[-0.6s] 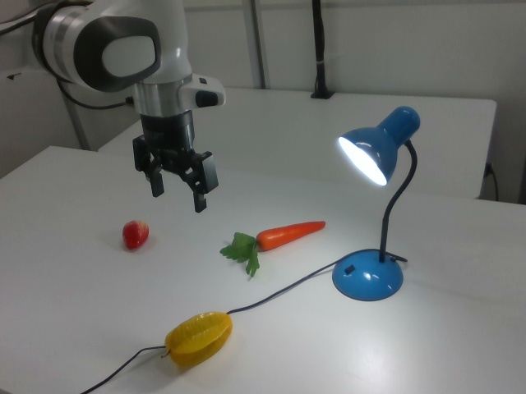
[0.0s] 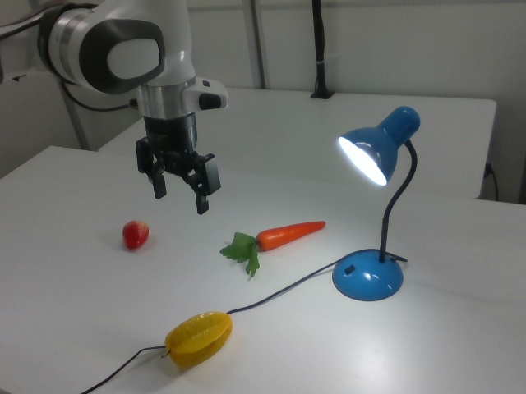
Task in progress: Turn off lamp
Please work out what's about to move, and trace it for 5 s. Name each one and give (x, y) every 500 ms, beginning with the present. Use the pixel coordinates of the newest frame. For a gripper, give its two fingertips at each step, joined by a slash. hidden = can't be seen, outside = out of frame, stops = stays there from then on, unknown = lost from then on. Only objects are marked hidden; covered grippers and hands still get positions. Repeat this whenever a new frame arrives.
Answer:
gripper: (208, 211)/(170, 198) (205, 212)/(189, 206) (220, 191)/(220, 191) (271, 196)/(271, 196) (312, 226)/(312, 226) (336, 245)/(336, 245) (344, 255)/(344, 255) (350, 259)/(350, 259) (353, 259)/(352, 259) (351, 264)/(351, 264) (351, 266)/(351, 265)

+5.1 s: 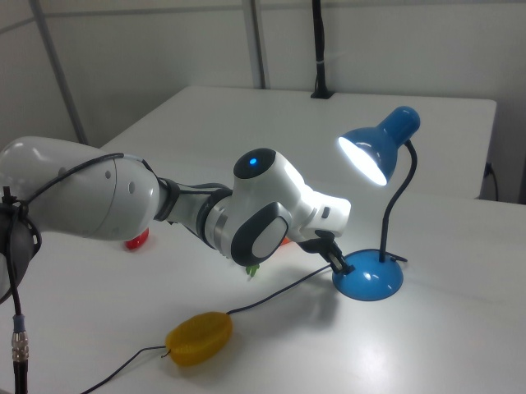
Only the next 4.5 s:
gripper: (352, 267)/(351, 267) (352, 270)/(352, 269) (352, 270)/(352, 269) (352, 270)/(352, 270) (352, 272)/(352, 271) (355, 267)/(354, 266) (334, 248)/(333, 248) (255, 218)/(255, 217) (235, 214)/(215, 206) (234, 218)/(198, 205)

